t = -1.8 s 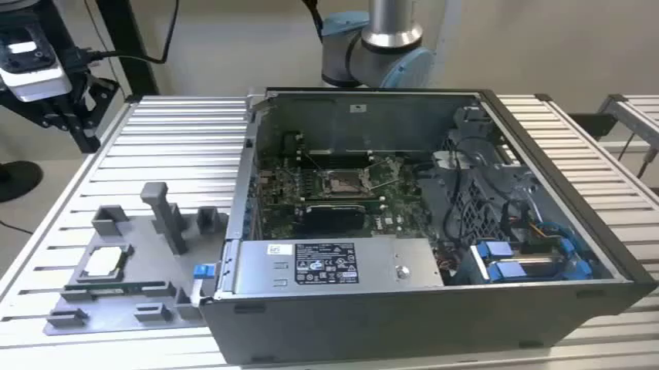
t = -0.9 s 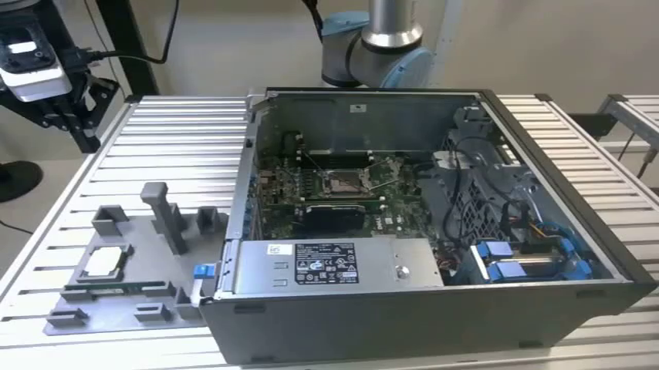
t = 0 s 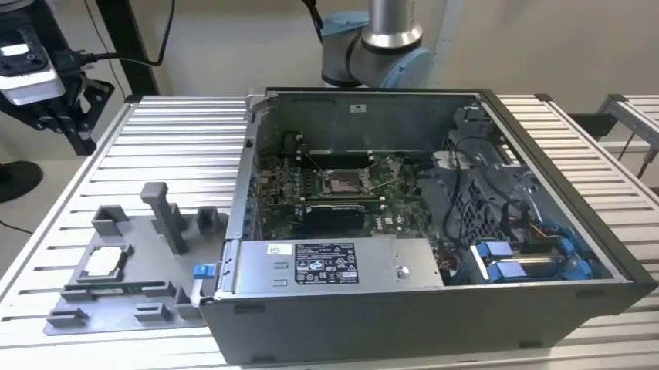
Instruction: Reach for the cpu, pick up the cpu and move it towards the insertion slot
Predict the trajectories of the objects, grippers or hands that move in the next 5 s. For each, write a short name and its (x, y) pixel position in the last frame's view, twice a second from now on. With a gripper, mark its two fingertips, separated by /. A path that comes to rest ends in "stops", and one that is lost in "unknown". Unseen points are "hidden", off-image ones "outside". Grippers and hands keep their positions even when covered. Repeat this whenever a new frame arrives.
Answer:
gripper: (87, 150)/(87, 150) (78, 159)/(78, 159) (68, 168)/(68, 168) (61, 174)/(61, 174) (61, 175)/(61, 175) (95, 166)/(14, 168) stops

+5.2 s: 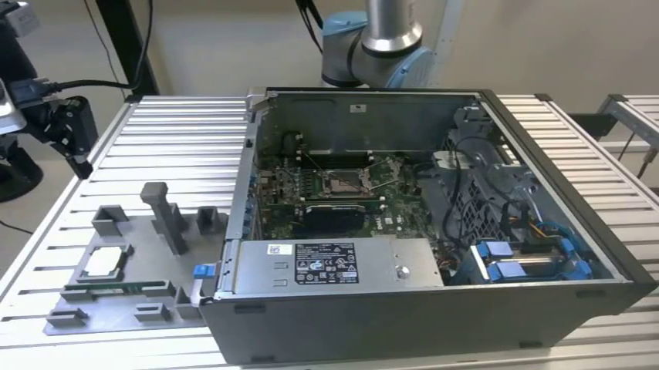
gripper: (97, 170)/(17, 172) (99, 175)/(21, 177) (102, 180)/(25, 182) (104, 184)/(28, 187) (106, 189)/(31, 191) (108, 193)/(35, 196) (111, 198)/(38, 201) (112, 202)/(41, 205) (113, 206)/(43, 210) (116, 211)/(46, 214) (118, 216)/(50, 219)

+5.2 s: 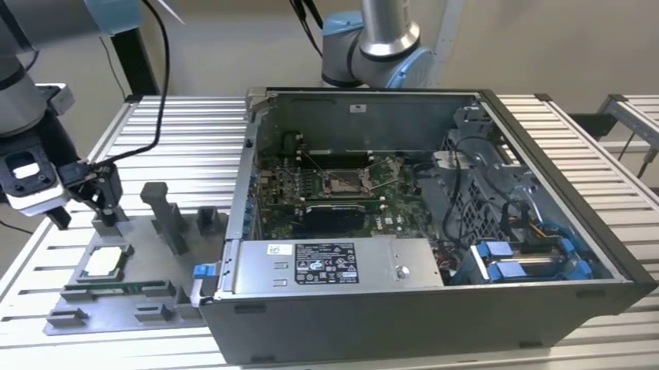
gripper: (119, 218)/(51, 221) (121, 223)/(53, 226) (123, 228)/(56, 231) (124, 232)/(59, 236) (126, 236)/(61, 240) (128, 239)/(63, 243) (127, 242)/(63, 246) (128, 246)/(66, 250) (129, 249)/(67, 253) (131, 252)/(69, 256) (132, 254)/(70, 259)

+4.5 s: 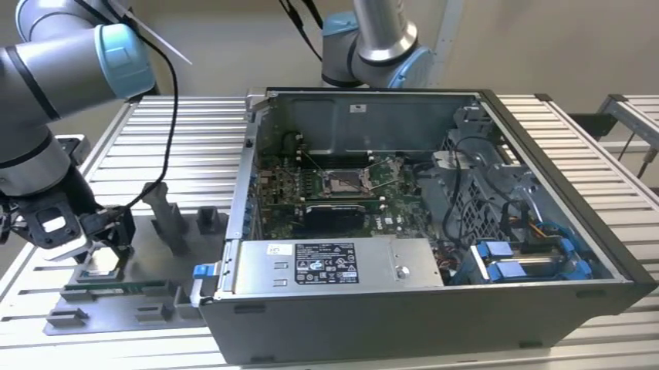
gripper: (131, 252)/(69, 256) (132, 254)/(70, 259) (131, 256)/(70, 260) (131, 256)/(69, 260) (131, 256)/(69, 260) (131, 256)/(69, 260) (104, 262)/(104, 262) (104, 262)/(104, 262) (103, 261)/(103, 261) (100, 257)/(100, 257) (98, 255)/(98, 255)

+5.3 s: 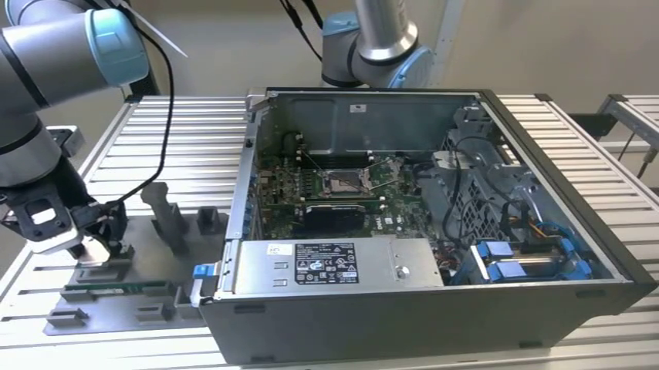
silver CPU chip: (95, 251) (93, 249) (92, 248) (91, 247) (90, 246) (89, 245) (88, 244) (88, 244) stops

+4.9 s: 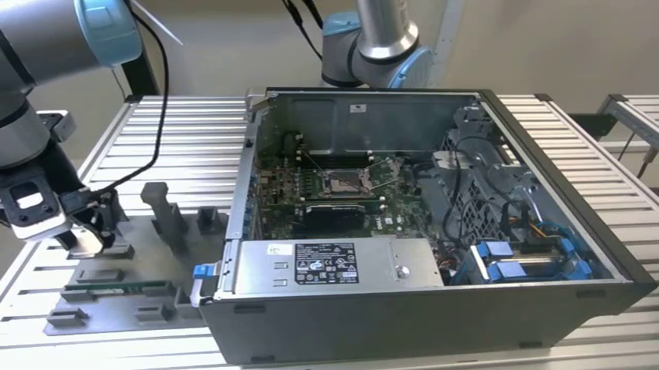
silver CPU chip: (85, 240) (81, 236) (77, 231) (72, 226) (67, 220) (60, 213) (50, 202) (39, 189) (28, 175) (16, 160) (8, 148)
gripper: (90, 245)/(90, 245) (87, 241)/(87, 241) (83, 235)/(83, 235) (78, 229)/(78, 229) (74, 223)/(74, 223) (69, 216)/(69, 216) (60, 204)/(60, 204) (51, 192)/(51, 192) (41, 178)/(41, 178) (30, 164)/(30, 164) (19, 149)/(19, 149)

